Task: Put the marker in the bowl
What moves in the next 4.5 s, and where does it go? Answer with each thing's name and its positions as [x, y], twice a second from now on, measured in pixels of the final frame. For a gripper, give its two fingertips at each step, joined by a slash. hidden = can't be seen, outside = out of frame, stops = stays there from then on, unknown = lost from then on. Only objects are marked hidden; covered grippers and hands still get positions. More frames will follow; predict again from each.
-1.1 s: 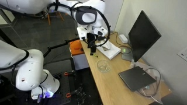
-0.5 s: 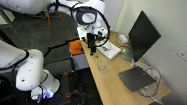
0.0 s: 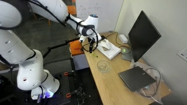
yellow marker: [94, 55] [94, 55] [94, 55] [94, 55] [95, 55] [97, 52] [103, 54] [107, 62] [107, 67] [107, 67]
gripper: [91, 53]/[92, 47] [94, 54]/[97, 50] [95, 56]/[98, 52] [96, 56]/[98, 54] [97, 55]/[97, 55] [99, 53]/[99, 52] [105, 55]/[105, 54] [111, 65]/[112, 64] [106, 67]/[107, 66] [103, 64]/[108, 61]

